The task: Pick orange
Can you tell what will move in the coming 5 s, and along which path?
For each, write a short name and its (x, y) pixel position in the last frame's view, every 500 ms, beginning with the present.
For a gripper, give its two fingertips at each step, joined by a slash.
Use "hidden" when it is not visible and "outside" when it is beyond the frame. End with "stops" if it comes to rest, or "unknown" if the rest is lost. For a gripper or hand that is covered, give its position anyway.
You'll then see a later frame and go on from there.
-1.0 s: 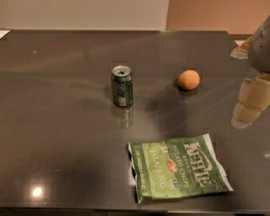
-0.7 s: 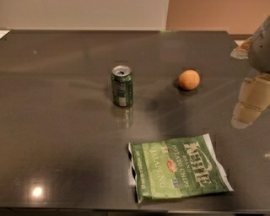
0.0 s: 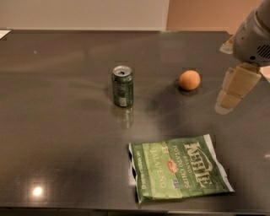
orange: (189, 80) (189, 80) (189, 80) (189, 80) (189, 80) (189, 80) (189, 80) (188, 80) (187, 78) (184, 73) (181, 64)
robot gripper: (222, 111)/(222, 49) (208, 96)/(214, 43) (200, 89)/(209, 42) (193, 87)/(205, 46) (189, 88)/(201, 51) (188, 88)/(200, 55) (187, 91)/(199, 58) (186, 91)/(196, 63) (185, 86)/(190, 70) (183, 82)/(187, 65) (181, 73)/(185, 56)

